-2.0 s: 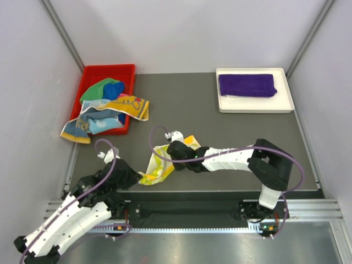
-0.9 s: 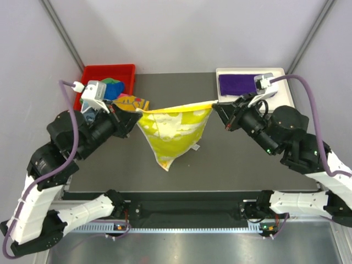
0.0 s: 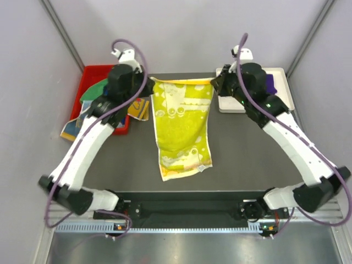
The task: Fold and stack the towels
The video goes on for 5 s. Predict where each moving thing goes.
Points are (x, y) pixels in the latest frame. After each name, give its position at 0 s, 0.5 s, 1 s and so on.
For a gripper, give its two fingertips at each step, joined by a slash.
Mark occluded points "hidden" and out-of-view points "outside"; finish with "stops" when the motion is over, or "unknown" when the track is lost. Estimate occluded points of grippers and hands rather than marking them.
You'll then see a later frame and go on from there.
yellow-green crocodile towel: (183, 128) (186, 120) (186, 131) (187, 137) (187, 139) (187, 140) (187, 142) stops
robot's left gripper: (153, 82)/(153, 82) (161, 77)/(161, 77) (163, 103)/(163, 103) (166, 129)/(166, 129) (166, 138)/(166, 138) (165, 146)/(165, 146) (165, 148)/(165, 148) (164, 155)/(164, 155) (161, 154)/(165, 154) (161, 148)/(164, 148) (156, 127)/(159, 127)
robot's right gripper: (213, 81)/(213, 81) (206, 78)/(206, 78) (208, 105)/(208, 105) (211, 130)/(211, 130) (210, 138)/(210, 138) (210, 144)/(210, 144) (210, 145)/(210, 145) (210, 154)/(210, 154) (210, 155)/(210, 155) (211, 156)/(212, 156) (206, 133)/(212, 133)

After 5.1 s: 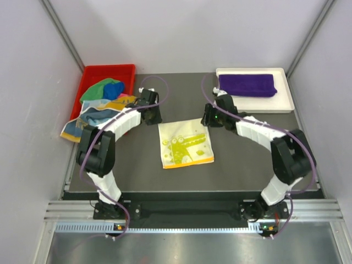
robot's right gripper: (202, 122)/(209, 122) (202, 121)/(209, 121) (204, 120)/(207, 120) (205, 121)/(206, 121) (210, 117)/(211, 117) (207, 119)/(210, 120) (210, 120)/(213, 121) (203, 119)/(205, 119) (204, 119)/(207, 119) (204, 121)/(205, 121) (207, 119)/(207, 119)

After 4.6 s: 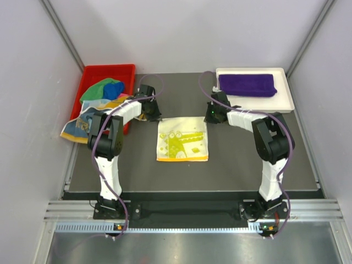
yellow-green crocodile towel: (183, 139) (183, 139) (183, 139) (183, 139) (183, 139) (183, 137) (183, 133) (184, 129) (184, 126) (182, 132) (182, 135)
robot's left gripper: (161, 120)/(161, 120) (160, 119)/(160, 119) (155, 115)/(161, 114) (158, 119)/(162, 118) (157, 120)/(161, 119) (161, 118)/(162, 118) (161, 113)/(161, 113) (163, 105)/(163, 105) (160, 104)/(160, 104) (157, 118)/(157, 118) (157, 130)/(157, 130)
robot's right gripper: (205, 120)/(205, 120) (207, 119)/(207, 119) (205, 120)/(210, 120) (204, 118)/(209, 118) (204, 117)/(207, 117) (205, 117)/(205, 117) (206, 114)/(206, 114) (209, 108)/(209, 108) (209, 104)/(209, 104) (206, 118)/(206, 118) (207, 125)/(207, 125)

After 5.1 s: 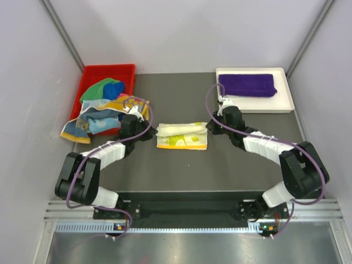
yellow-green crocodile towel: (182, 136) (182, 137) (182, 137) (182, 137) (182, 138) (183, 138) (183, 137) (186, 127) (204, 95) (212, 82) (218, 74)
robot's left gripper: (157, 131)/(157, 131) (158, 137)/(158, 137) (152, 135)/(155, 134) (162, 134)/(162, 134) (159, 141)/(159, 141) (160, 136)/(160, 136) (160, 133)/(161, 133) (158, 127)/(159, 126) (155, 127)/(156, 127) (158, 127)/(159, 127) (161, 127)/(162, 127)
robot's right gripper: (207, 126)/(207, 126) (207, 134)/(207, 134) (208, 138)/(211, 137) (200, 139)/(203, 139) (202, 145)/(207, 145) (203, 137)/(213, 138) (197, 138)/(200, 138) (202, 119)/(202, 119) (221, 82)/(221, 82) (225, 72)/(225, 72) (229, 64)/(229, 64)

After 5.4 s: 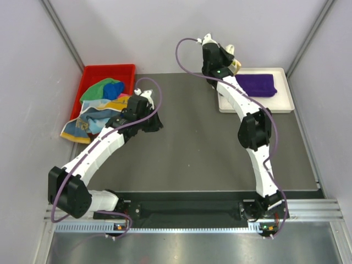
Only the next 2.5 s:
yellow-green crocodile towel: (223, 68) (232, 70) (242, 79) stops
robot's right gripper: (232, 56)/(232, 56) (241, 59)/(241, 59) (257, 75)/(267, 73) (255, 79)/(272, 79) (247, 79)/(266, 83) (244, 115)/(263, 119)

